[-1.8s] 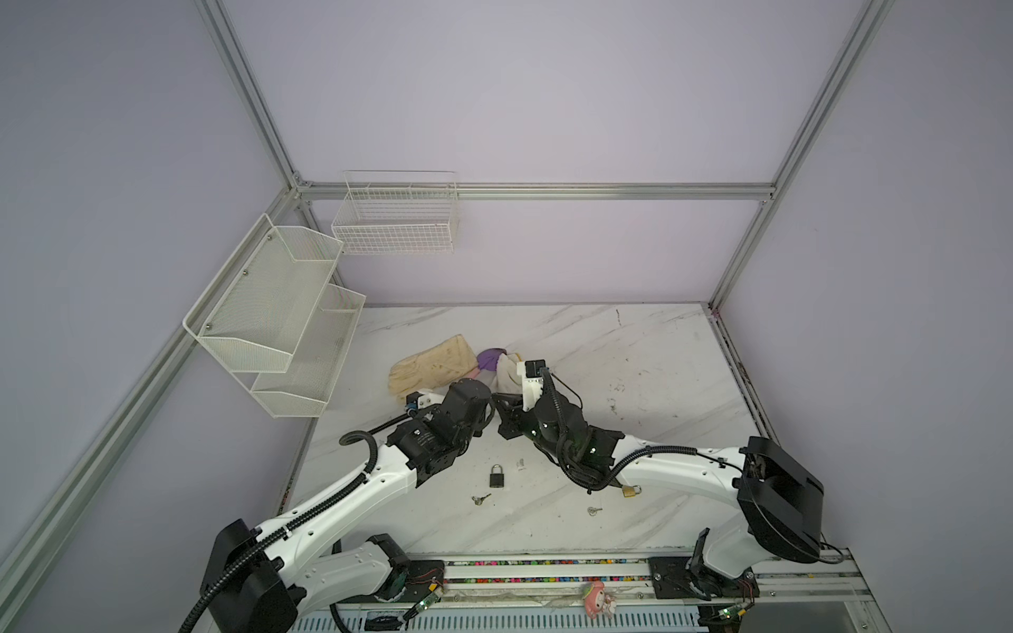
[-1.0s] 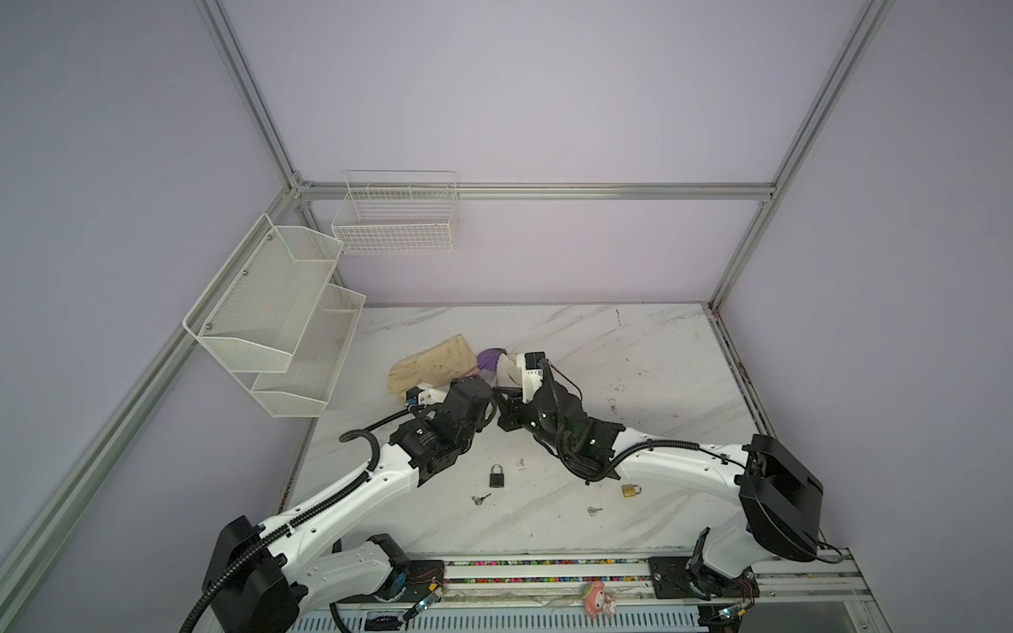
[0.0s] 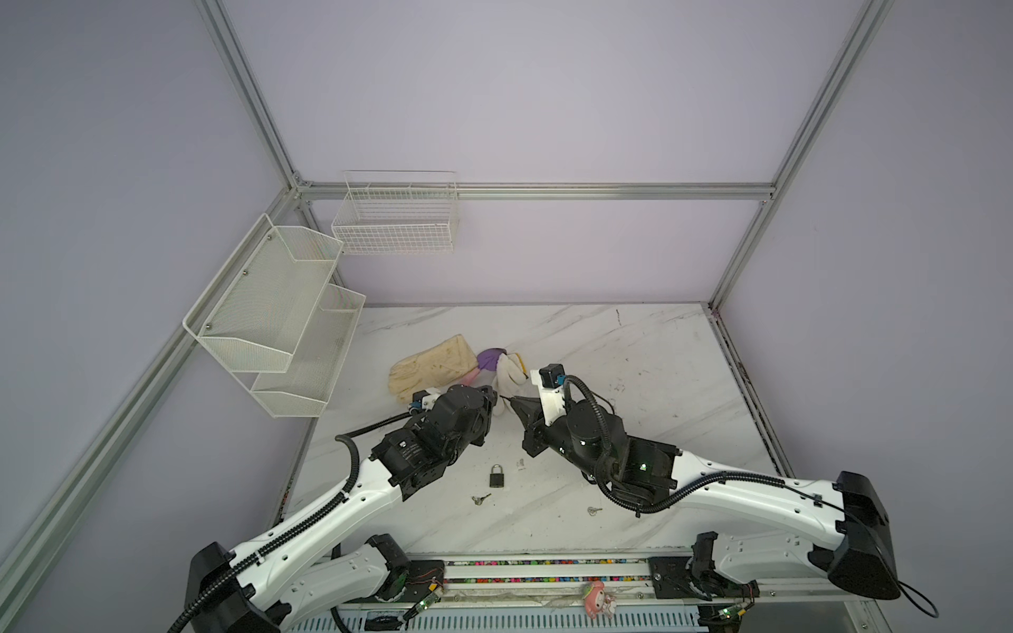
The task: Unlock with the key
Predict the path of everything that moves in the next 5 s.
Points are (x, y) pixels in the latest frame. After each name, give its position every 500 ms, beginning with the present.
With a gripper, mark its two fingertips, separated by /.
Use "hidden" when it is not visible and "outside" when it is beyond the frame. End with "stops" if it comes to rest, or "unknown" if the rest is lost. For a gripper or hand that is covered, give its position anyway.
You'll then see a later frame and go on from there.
robot's left gripper: (488, 400)/(490, 389) (489, 399)/(491, 388) (492, 396)/(493, 385) (490, 394)/(491, 383) (493, 390)/(493, 378) (500, 393)/(501, 382) (503, 381)/(504, 370) (502, 385)/(503, 374) (490, 408)/(497, 400) (518, 389)/(529, 392) (534, 383)/(544, 391)
robot's right gripper: (512, 401)/(514, 400) (511, 403)/(513, 402) (509, 398)/(512, 396) (508, 396)/(510, 395) (506, 393)/(508, 392) (504, 392)/(506, 391) (508, 379)/(509, 379) (512, 383)/(515, 384) (533, 378)/(559, 378) (546, 373)/(576, 370) (538, 373)/(572, 367)

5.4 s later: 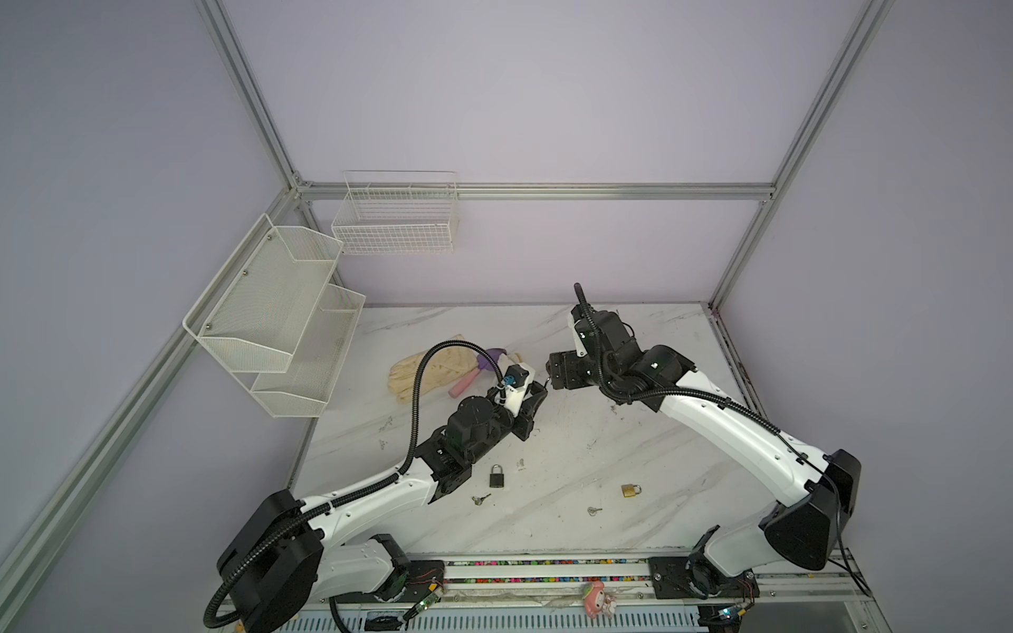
small dark padlock: (544, 385) (552, 388) (564, 386) (576, 377) hidden (557, 392) stops
robot's left gripper: (535, 384)/(545, 391) (539, 387)/(548, 395) (552, 386)/(562, 391) (565, 381)/(575, 383) (553, 389)/(563, 390) (543, 374)/(567, 372) (470, 390)/(497, 384) (417, 429)/(444, 416) (405, 438)/(433, 424) (413, 436)/(440, 422) (428, 432)/(455, 419)
robot's right gripper: (548, 367)/(584, 360) (561, 369)/(597, 361) (597, 360)/(634, 360) (615, 356)/(650, 364) (615, 355)/(649, 364) (605, 360)/(640, 365) (520, 435)/(554, 423) (471, 498)/(505, 477) (472, 498)/(507, 477) (496, 505)/(532, 483) (500, 501)/(535, 482)

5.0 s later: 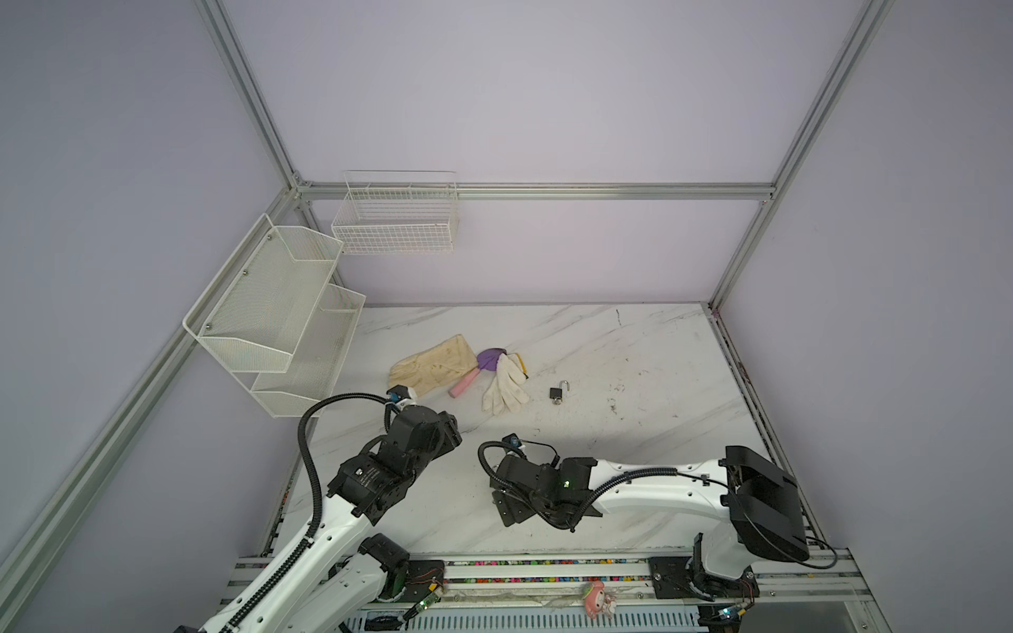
robot's left gripper: (428, 432)/(455, 419) (427, 430)/(454, 417) (436, 431)/(462, 419) (439, 430)/(466, 418) (441, 429)/(468, 417) (445, 427)/(471, 415) (455, 423)/(479, 409) (481, 412)/(501, 402) (516, 401)/(529, 399) (524, 403)/(530, 403) (526, 401)/(527, 401)
robot's right gripper: (500, 501)/(535, 482) (488, 495)/(524, 480) (516, 505)/(551, 489) (510, 507)/(535, 494) (516, 507)/(530, 500) (522, 504)/(525, 502) (527, 497)/(529, 496) (531, 446)/(533, 445) (531, 429)/(533, 429) (532, 416)/(534, 415) (531, 416)/(533, 416)

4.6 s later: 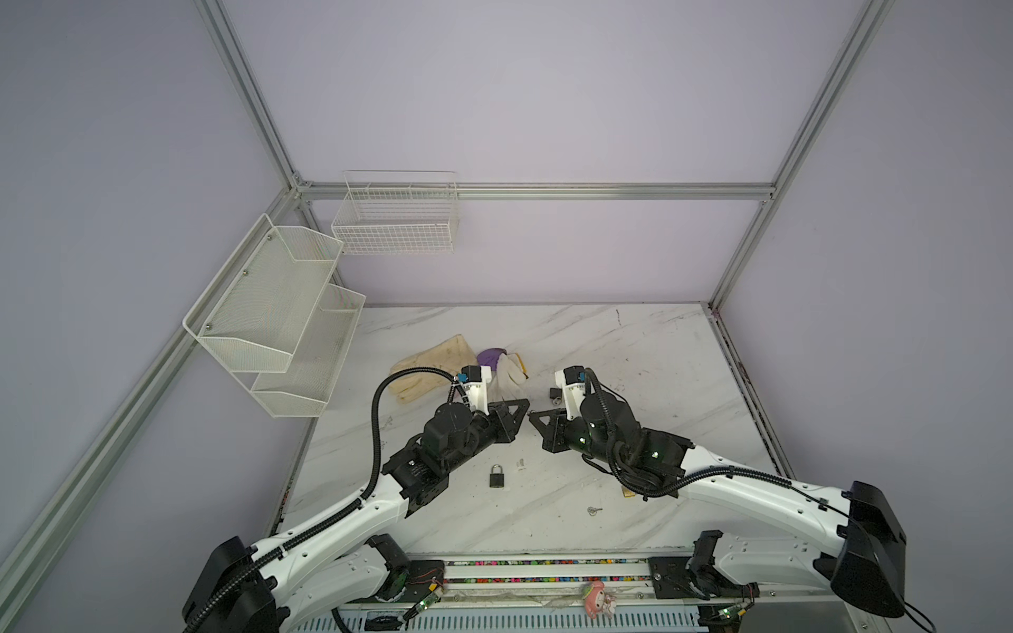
dark metal key: (527, 413) (527, 412) (530, 409) (537, 406) (540, 404) (541, 403) (544, 399) (550, 408) (557, 426) stops
robot's left gripper: (525, 403)/(529, 402) (526, 400)/(527, 400) (527, 404)/(528, 404) (538, 395)/(538, 395) (545, 393)/(546, 394) (545, 392)/(546, 393) (533, 388)/(546, 395) (483, 429)/(507, 426) (482, 464)/(510, 464) (486, 477)/(508, 477) (490, 481)/(506, 480)
robot's right gripper: (531, 416)/(533, 416) (529, 416)/(536, 415) (538, 400)/(550, 395) (543, 412)/(548, 409) (540, 409)/(543, 406) (542, 406)/(543, 405) (545, 402)/(546, 402) (560, 423)/(562, 423) (559, 433)/(561, 433) stops

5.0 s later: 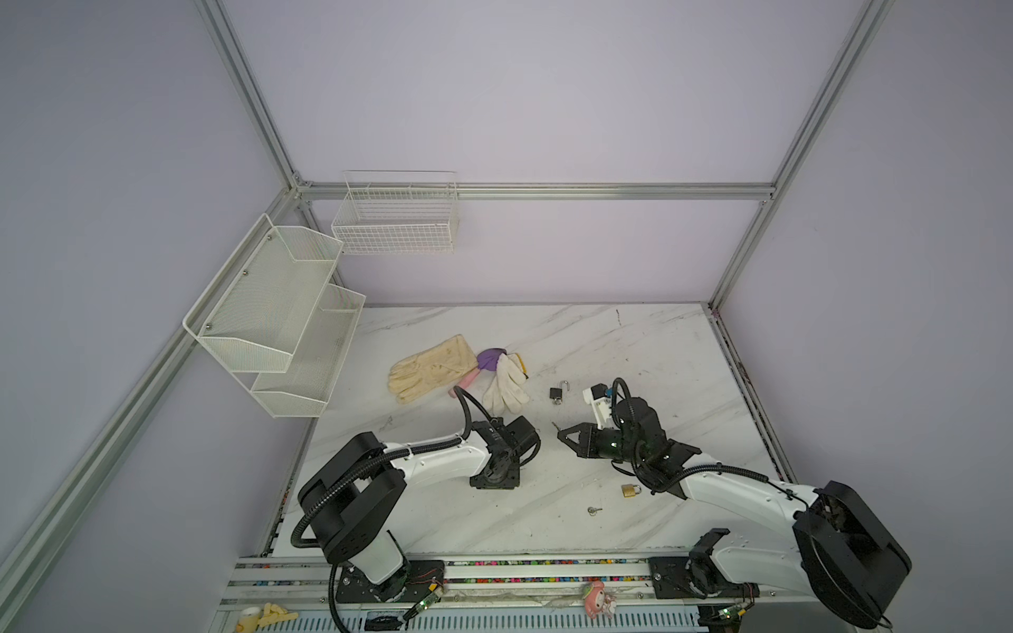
dark metal key: (556, 427) (548, 435) (540, 443) (517, 454) (503, 444) (497, 439) (498, 432) (497, 429) (501, 425) (502, 423) hidden
robot's left gripper: (490, 481)/(506, 481) (493, 482)/(504, 480) (493, 445)/(504, 440) (492, 430)/(503, 425) (489, 427)/(500, 422) (488, 424)/(499, 418) (488, 421)/(499, 415) (487, 420)/(498, 413) (492, 416)/(502, 409) stops
robot's right gripper: (559, 436)/(560, 436) (559, 436)/(560, 436) (543, 449)/(544, 450) (520, 460)/(522, 460) (503, 450)/(505, 451) (497, 445)/(498, 446) (497, 438)/(499, 439) (495, 434)/(496, 435) (499, 428)/(501, 429) (501, 425)/(504, 425) (500, 418)/(502, 417)

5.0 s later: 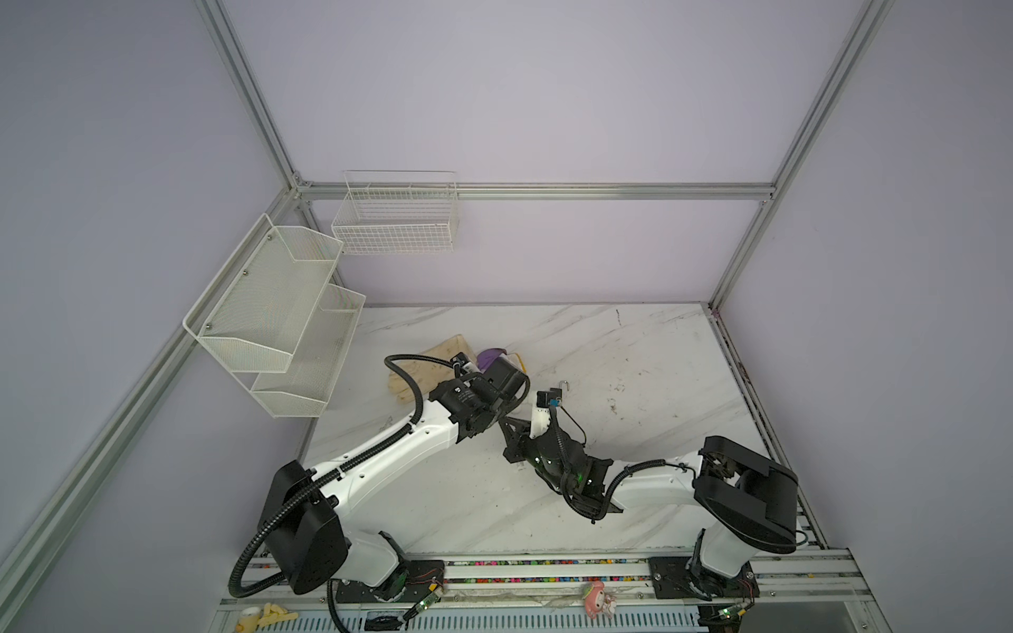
robot's left gripper: (494, 408)/(504, 401) (492, 414)/(502, 407) (494, 416)/(504, 409) (495, 414)/(504, 406) (494, 413)/(503, 405) (491, 412)/(499, 404) (484, 411)/(491, 401) (487, 415)/(491, 404) (485, 413)/(489, 402) (481, 412)/(484, 401) (476, 415)/(480, 404)

